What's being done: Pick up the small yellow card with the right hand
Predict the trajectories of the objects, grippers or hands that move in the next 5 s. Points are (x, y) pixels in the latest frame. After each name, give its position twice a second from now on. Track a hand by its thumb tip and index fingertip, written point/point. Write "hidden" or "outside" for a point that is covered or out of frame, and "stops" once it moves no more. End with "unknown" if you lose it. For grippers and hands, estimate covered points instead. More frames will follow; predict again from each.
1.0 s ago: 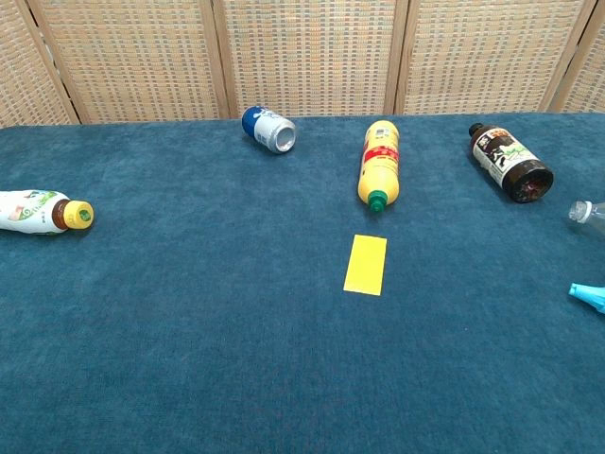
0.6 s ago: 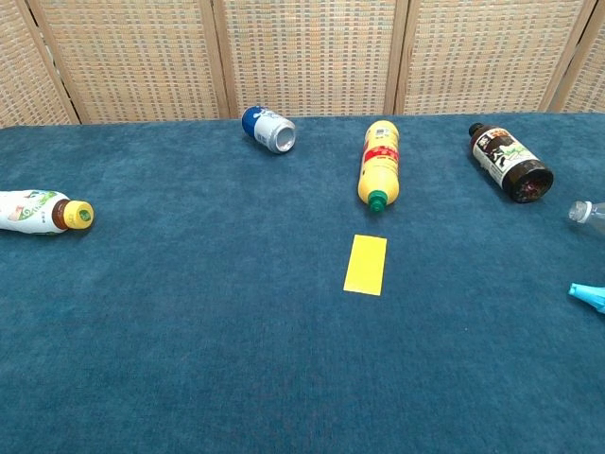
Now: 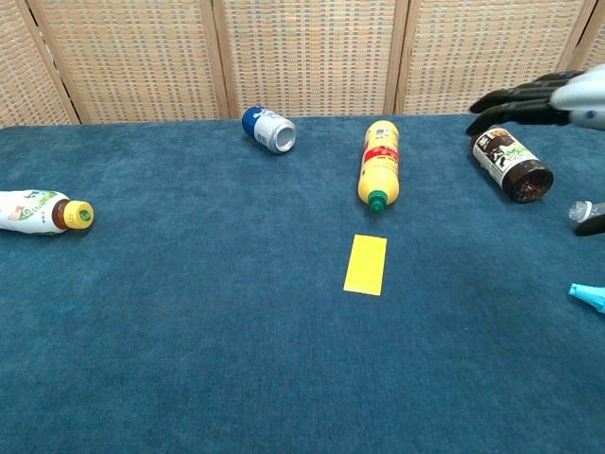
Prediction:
right robot hand: (577, 231)/(468, 131) (414, 273)/(338, 206) (358, 296)/(303, 245) (358, 297)/(309, 250) (359, 295)/(315, 251) (362, 256)/(323, 222) (368, 283)/(326, 245) (361, 289)/(325, 254) (357, 274)/(330, 246) (359, 274)/(346, 259) (360, 273)/(353, 263)

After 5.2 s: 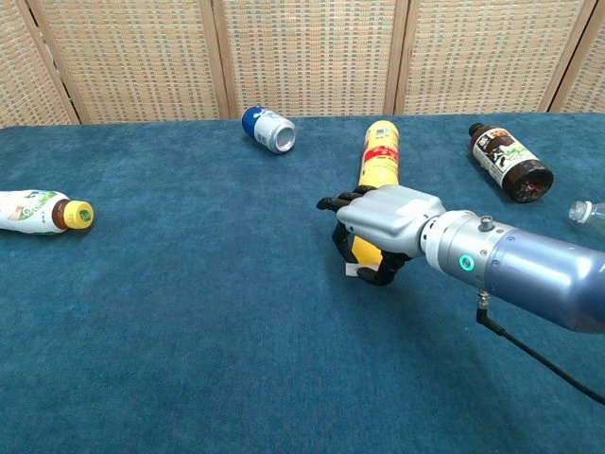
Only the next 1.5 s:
small yellow card: (366, 256) (380, 213) (373, 184) (285, 261)
right robot hand: (360, 272)/(354, 262) (385, 193)/(380, 183) (387, 156)/(383, 146) (316, 225)/(312, 210)

